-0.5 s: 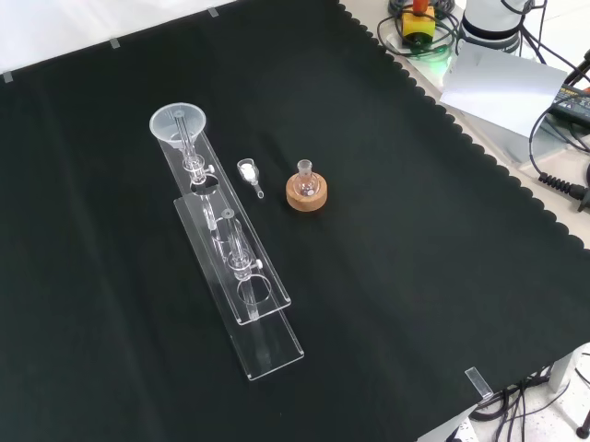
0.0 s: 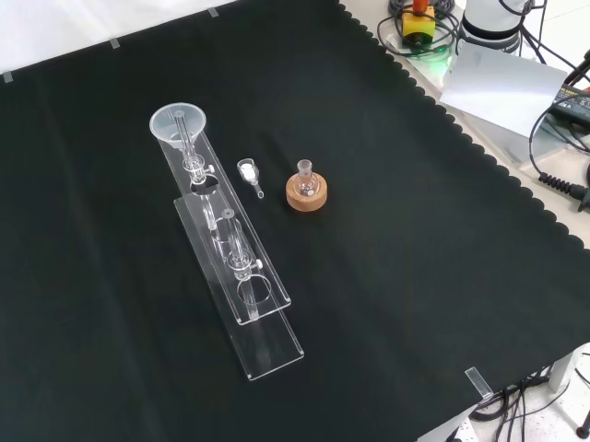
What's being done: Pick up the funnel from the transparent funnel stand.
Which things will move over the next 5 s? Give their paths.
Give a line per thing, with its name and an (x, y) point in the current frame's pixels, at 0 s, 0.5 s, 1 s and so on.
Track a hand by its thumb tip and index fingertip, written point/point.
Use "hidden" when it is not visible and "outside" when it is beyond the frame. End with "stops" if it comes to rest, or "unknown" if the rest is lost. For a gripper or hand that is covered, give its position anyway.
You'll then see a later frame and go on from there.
white five-fingered robot hand: outside outside outside outside (217, 46)/(143, 29) (214, 73)/(132, 59) (219, 99)/(131, 92) (228, 111)/(137, 109) (225, 114)/(134, 113) (225, 122)/(132, 122) (223, 128)/(131, 127)

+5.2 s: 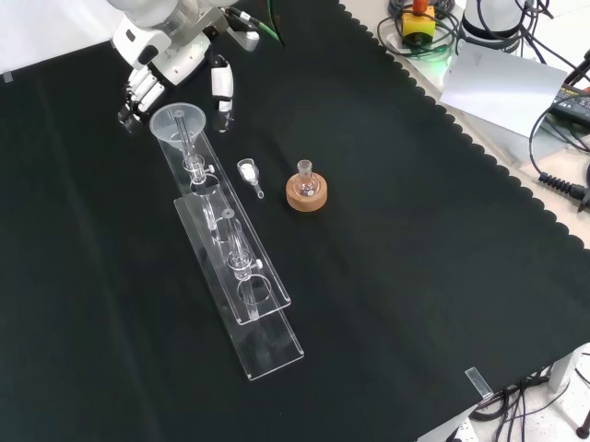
white five-fingered robot hand: (222, 129)/(131, 129) (222, 133)/(132, 135) (224, 137)/(134, 141) (224, 139)/(136, 145) (220, 138)/(140, 143) (214, 127)/(141, 130) (215, 118)/(130, 118) (221, 125)/(127, 126) (221, 134)/(130, 138) (217, 138)/(134, 145) (211, 133)/(141, 135)

